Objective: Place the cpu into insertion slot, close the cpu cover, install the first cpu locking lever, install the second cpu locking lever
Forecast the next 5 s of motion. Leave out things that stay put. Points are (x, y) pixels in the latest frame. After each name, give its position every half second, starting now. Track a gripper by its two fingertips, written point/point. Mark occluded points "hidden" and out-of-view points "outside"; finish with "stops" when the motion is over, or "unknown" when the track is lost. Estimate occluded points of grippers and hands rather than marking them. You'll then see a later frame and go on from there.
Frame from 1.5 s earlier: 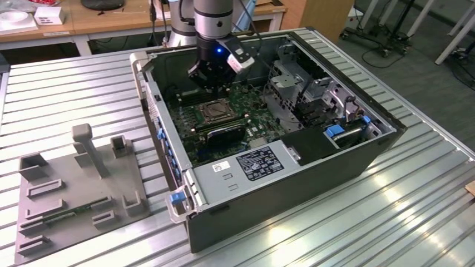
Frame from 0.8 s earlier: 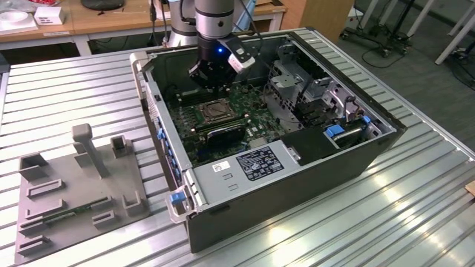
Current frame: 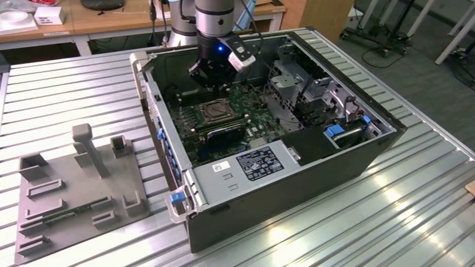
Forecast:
gripper: (216, 99)/(216, 99) (216, 99)/(216, 99) (216, 99)/(216, 99) (217, 100)/(217, 100) (218, 102)/(218, 102) (219, 103)/(219, 103) (220, 105)/(220, 105) (221, 107)/(221, 107) stops

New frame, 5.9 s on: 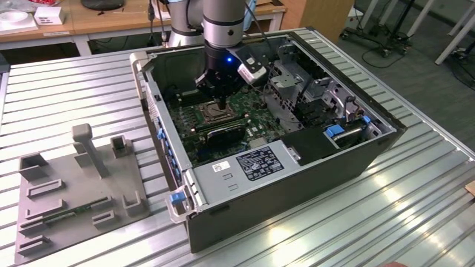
gripper: (223, 110)/(223, 110) (222, 110)/(222, 110) (221, 112)/(221, 112) (217, 113)/(217, 113) (217, 114)/(217, 115) (216, 116)/(216, 116) (215, 118)/(215, 118) (214, 119)/(214, 119) stops

